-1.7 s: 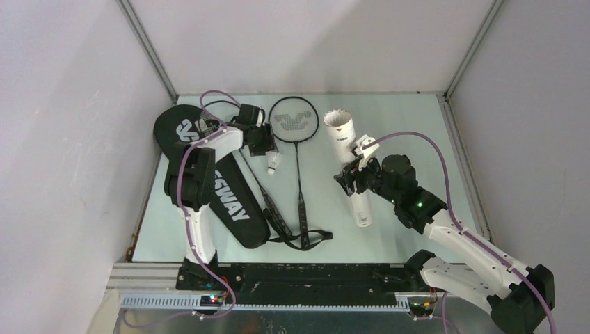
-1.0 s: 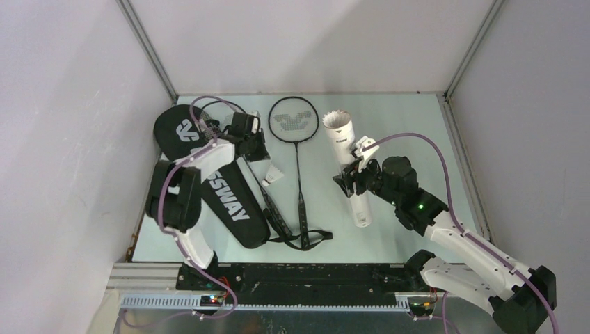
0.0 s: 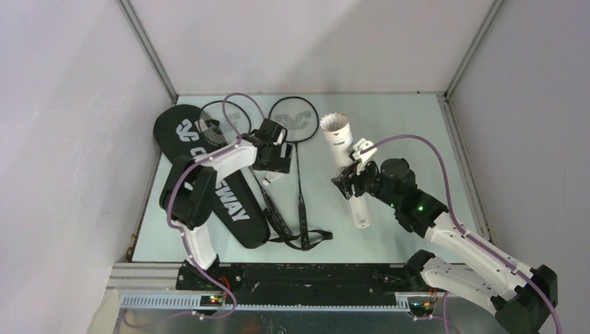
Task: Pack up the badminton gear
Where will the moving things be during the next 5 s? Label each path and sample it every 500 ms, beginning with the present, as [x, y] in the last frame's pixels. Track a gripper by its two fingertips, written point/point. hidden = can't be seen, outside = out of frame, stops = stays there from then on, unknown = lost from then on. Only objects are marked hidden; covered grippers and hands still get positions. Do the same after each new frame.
white shuttlecock: [273, 175] [274, 175] [275, 172] [277, 168] [277, 168] [277, 169] [277, 169] [276, 168] [271, 141] [280, 174] [288, 180]
white shuttlecock tube: [348, 168] [348, 168] [346, 169] [343, 170] [349, 169] [349, 171] [348, 172] [349, 171] [338, 178] [328, 184] [326, 184]
robot's left gripper: [262, 169]/[286, 172] [272, 171]/[282, 172] [271, 140]/[278, 140] [243, 100]/[266, 102] [268, 162]/[291, 167] [266, 161]/[289, 163] [273, 164]/[282, 166] [274, 165]/[274, 165] [269, 128]/[269, 128] [284, 166]/[284, 166] [293, 173]/[293, 173]
robot's right gripper: [332, 179]/[345, 166] [333, 178]/[346, 166] [333, 178]/[346, 166] [328, 180]/[341, 168] [334, 178]/[348, 167] [334, 180]/[347, 170] [334, 181]/[347, 170] [335, 180]/[348, 169] [328, 188]/[338, 174] [321, 193]/[326, 174] [318, 190]/[323, 172]

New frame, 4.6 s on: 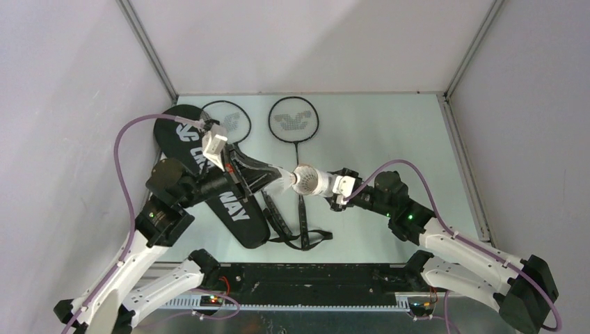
white shuttlecock tube: [326, 185] [325, 184] [319, 182] [321, 185] [321, 186] [328, 180] [335, 172] [351, 151] [340, 150] [333, 155] [334, 156]
robot's left gripper: [286, 169]/[286, 169] [295, 171]/[295, 171] [297, 163]/[304, 170] [276, 155]/[297, 171] [283, 158]/[304, 176] [290, 157]/[313, 177] [251, 146]/[273, 166] [288, 171]/[308, 191] [314, 173]/[330, 195] [319, 173]/[333, 196] [324, 176]/[333, 195]
robot's right gripper: [320, 192]/[326, 174] [318, 190]/[323, 172] [319, 193]/[325, 175] [317, 194]/[322, 176] [317, 198]/[321, 179] [318, 199]/[322, 180] [325, 184]/[333, 167] [334, 153]/[347, 145] [315, 155]/[329, 149] [305, 166]/[318, 155] [305, 171]/[318, 156]

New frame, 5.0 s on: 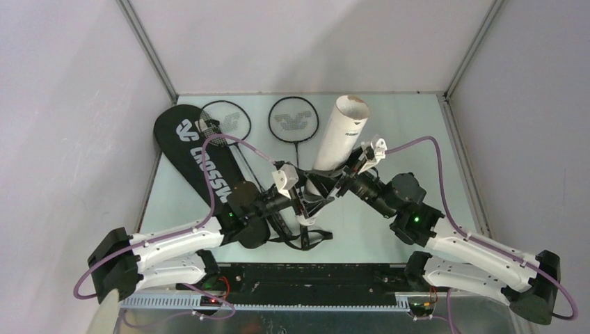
white shuttlecock tube: [334, 156] [305, 150] [267, 137] [243, 127] [245, 128] [247, 129] [249, 130] [259, 133] [305, 171] [331, 200] [330, 201]
clear round tube lid: hidden hidden [408, 209] [408, 209] [408, 209] [408, 209] [408, 209] [404, 203] [390, 172] [381, 174] [371, 190]
robot's left gripper: [324, 176]/[333, 195] [298, 170]/[312, 185] [264, 157]/[282, 165] [242, 145]/[261, 149] [243, 141]/[261, 145] [247, 142]/[265, 148] [249, 144]/[267, 150] [256, 146]/[273, 154] [294, 173]/[305, 190] [303, 193]/[309, 211] [303, 193]/[309, 212]
robot's right gripper: [305, 171]/[318, 156] [329, 165]/[352, 147] [375, 149]/[403, 149] [373, 158]/[397, 161] [392, 162]/[413, 171] [395, 193]/[409, 200] [396, 202]/[401, 204] [394, 201]/[394, 201] [378, 164]/[378, 164] [370, 183]/[370, 183] [360, 196]/[360, 196]

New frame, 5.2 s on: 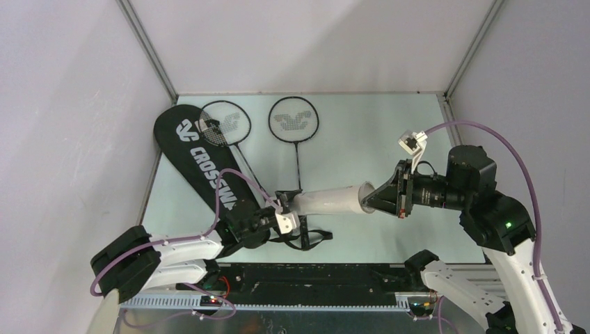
white shuttlecock tube: [330, 201] [329, 202] [328, 204] [328, 204] [326, 203] [323, 199] [314, 173] [310, 161] [318, 164] [351, 165] [385, 178]
clear round tube lid: [368, 196] [365, 198] [363, 201] [362, 201] [360, 199] [356, 192] [336, 149] [322, 119] [327, 107] [364, 103] [400, 121]
robot's left gripper: [303, 192]/[309, 211] [302, 193]/[308, 211] [303, 193]/[309, 211] [303, 194]/[309, 213] [302, 195]/[308, 214] [300, 194]/[306, 212] [296, 181]/[307, 198] [309, 178]/[318, 196] [316, 189]/[322, 211] [267, 166]/[289, 171] [203, 205]/[221, 186]
robot's right gripper: [361, 199]/[361, 199] [358, 201]/[359, 200] [356, 200]/[362, 193] [350, 205]/[357, 194] [349, 211]/[355, 199] [342, 206]/[348, 193] [371, 195]/[384, 167] [307, 187]/[317, 164] [291, 188]/[293, 173] [348, 151]/[359, 149] [379, 176]/[391, 180]

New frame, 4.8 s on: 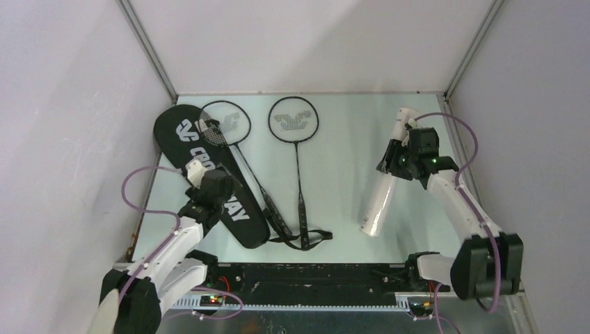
white shuttlecock tube: [388, 172] [383, 184] [381, 187] [378, 185] stops
clear round tube lid: [408, 112] [393, 130] [387, 135] stops
black Crossway racket bag: [209, 172] [210, 171] [213, 166] [218, 161] [218, 160] [219, 159] [221, 157] [220, 157] [224, 160] [232, 171] [237, 179]
black badminton racket: [245, 161] [246, 161] [249, 158] [254, 154] [254, 154] [255, 153] [257, 151] [258, 150] stops
robot's left gripper: [213, 195]/[233, 179] [202, 211]/[216, 192] [213, 193]/[222, 183] [218, 190]/[222, 186] [219, 190]/[223, 186] [220, 190]/[224, 187] [223, 190]/[226, 186] [226, 189]/[229, 186] [225, 189]/[229, 186] [209, 180]/[226, 164] [222, 191]/[234, 174]
robot's right gripper: [378, 168]/[391, 171] [374, 178]/[394, 183] [370, 172]/[395, 176] [331, 174]/[356, 166] [252, 218]/[266, 198] [252, 209]/[267, 190] [258, 204]/[273, 185] [257, 204]/[271, 185] [259, 197]/[259, 197] [266, 197]/[266, 197] [270, 195]/[270, 195]

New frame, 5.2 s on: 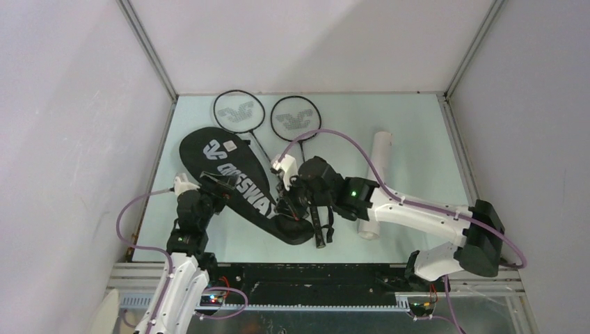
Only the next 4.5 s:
black Crossway racket bag: [240, 183] [244, 176] [246, 161] [257, 161] [261, 167] [259, 172] [258, 174] [261, 189] [263, 187] [284, 191]
robot's left gripper: [226, 193]/[236, 176] [229, 173]/[229, 173] [242, 145]/[242, 145] [262, 151]/[262, 151] [261, 154]/[261, 154] [259, 156]/[259, 156] [259, 157]/[259, 157] [261, 157]/[261, 157] [267, 161]/[267, 161] [247, 160]/[263, 164]
robot's right gripper: [275, 210]/[275, 210] [277, 228]/[281, 215] [312, 192]/[330, 174] [311, 188]/[325, 173] [307, 195]/[317, 181] [306, 202]/[313, 186] [300, 205]/[307, 190] [293, 206]/[297, 190] [284, 194]/[285, 188] [288, 176]/[288, 176]

